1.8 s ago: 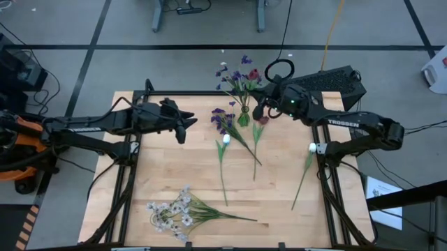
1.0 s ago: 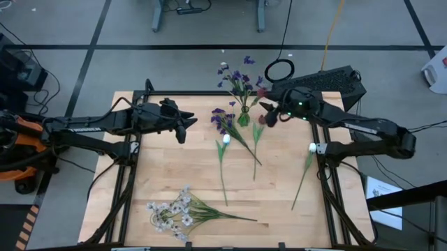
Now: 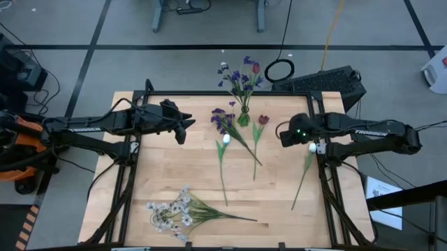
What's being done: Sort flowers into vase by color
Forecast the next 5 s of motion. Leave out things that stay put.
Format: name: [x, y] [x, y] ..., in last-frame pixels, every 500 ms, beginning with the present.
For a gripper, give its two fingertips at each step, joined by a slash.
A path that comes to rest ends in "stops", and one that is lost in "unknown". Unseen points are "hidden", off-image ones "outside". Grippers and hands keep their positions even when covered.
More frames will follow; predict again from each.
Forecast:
white tulip: [305, 172] [305, 172] [305, 172] [304, 172] [275, 152] [241, 128] [230, 116] [217, 119] [216, 120] [193, 115] [165, 110]
robot's left gripper: [192, 116]/[195, 120] [190, 118]/[193, 123] [188, 122]/[191, 127] [188, 123]/[191, 128] [191, 124]/[194, 128] [203, 117]/[204, 122] [215, 117]/[215, 123] [219, 118]/[219, 125] [216, 114]/[216, 118] [213, 119]/[213, 120] [171, 112]/[171, 113]
robot's right gripper: [289, 139]/[289, 139] [298, 163]/[298, 163] [301, 176]/[305, 176] [295, 186]/[301, 187] [273, 176]/[273, 176] [248, 141]/[248, 141] [231, 128]/[231, 128] [221, 127]/[221, 127] [221, 127]/[221, 127] [223, 129]/[224, 128] [238, 134]/[240, 132]

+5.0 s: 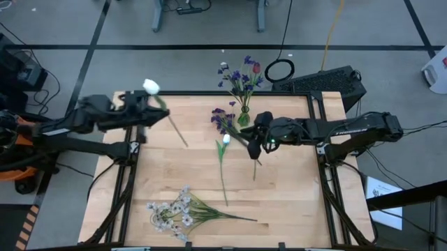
white tulip: [165, 110] [165, 128] [157, 152] [144, 173] [145, 190] [147, 208] [148, 216] [148, 219] [150, 223] [149, 225] [149, 227]
robot's left gripper: [171, 112]/[171, 113] [173, 130]/[173, 131] [162, 158]/[162, 158] [147, 180]/[146, 181] [146, 199]/[146, 200] [152, 209]/[151, 211] [152, 216]/[151, 218] [152, 215]/[149, 222] [145, 221]/[139, 230] [145, 212]/[140, 221] [144, 190]/[141, 199]
robot's right gripper: [238, 134]/[240, 132] [246, 156]/[247, 154] [251, 173]/[251, 173] [235, 194]/[235, 194] [231, 194]/[231, 194] stops

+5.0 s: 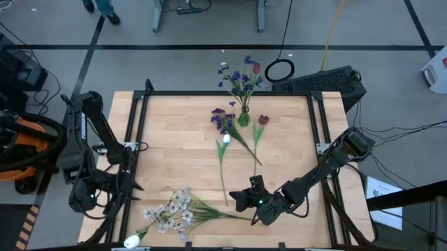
purple flower bunch: [232, 130] [232, 130] [232, 130] [232, 130] [232, 130] [232, 130] [232, 130] [230, 132] [229, 107] [249, 88] [268, 90]
robot's left gripper: [144, 190]/[141, 199] [149, 169]/[148, 173] [162, 165]/[162, 165] [176, 162]/[176, 162] [179, 155]/[179, 155] [180, 150]/[180, 151] stops
robot's right gripper: [229, 193]/[229, 193] [230, 192]/[230, 192] [226, 174]/[226, 174] [220, 158]/[220, 158] [218, 139]/[219, 138] [237, 139]/[241, 135] [239, 144]/[243, 139] [240, 142]/[241, 142] [238, 118]/[238, 118] [248, 105]/[248, 105] [260, 104]/[260, 104]

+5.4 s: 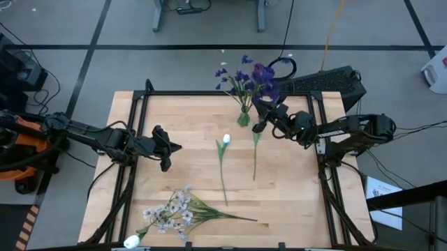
purple flower bunch: [262, 88] [259, 83] [255, 85] [252, 88] [250, 92] stops
robot's right gripper: [252, 97]/[252, 97] [250, 94]/[250, 94] [248, 98]/[248, 97] [246, 104]/[247, 104] [246, 104]/[248, 103] [245, 105]/[250, 101] [253, 106]/[261, 99] [259, 116]/[266, 112] [259, 131]/[263, 129] [261, 133]/[261, 133] [256, 139]/[260, 138]

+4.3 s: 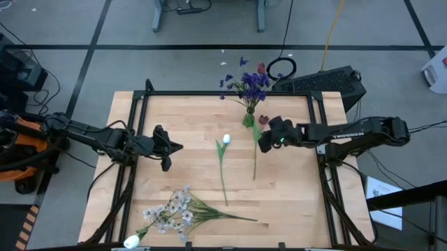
dark red tulip: [258, 143] [258, 143] [258, 143] [262, 143] [280, 141] [279, 120] [264, 113] [270, 102] [267, 93] [262, 91] [261, 93]
robot's right gripper: [261, 134]/[262, 133] [257, 134]/[258, 133] [253, 141]/[260, 140] [259, 144]/[265, 142] [279, 146]/[279, 146] [278, 120]/[278, 120] [265, 120]/[265, 120] [264, 109]/[264, 109] [261, 98]/[261, 98] [256, 98]/[256, 98] [250, 103]/[250, 103]

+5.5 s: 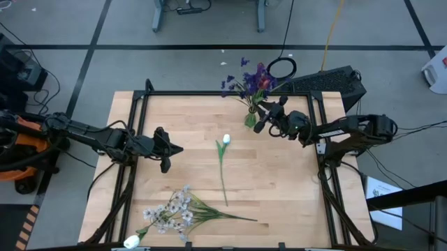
white tulip: [222, 165] [222, 165] [222, 165] [222, 165] [222, 165] [222, 165] [221, 164] [213, 158] [192, 132] [177, 144] [172, 146]
robot's left gripper: [183, 149]/[183, 149] [183, 149]/[183, 149] [181, 149]/[181, 149] [173, 154]/[173, 154] [169, 156]/[169, 156] [167, 163]/[167, 163] [167, 165]/[167, 165] [171, 160]/[171, 160] [178, 147]/[176, 156] [176, 144]/[174, 154] [180, 149]/[179, 153]
robot's right gripper: [252, 102]/[255, 100] [252, 109]/[257, 102] [268, 117]/[273, 115] [258, 149]/[258, 149] [234, 165]/[234, 165] [217, 165]/[219, 165] [219, 172]/[223, 170] [214, 164]/[214, 164] [194, 142]/[194, 142] [181, 152]/[181, 152] [178, 154]/[179, 153]

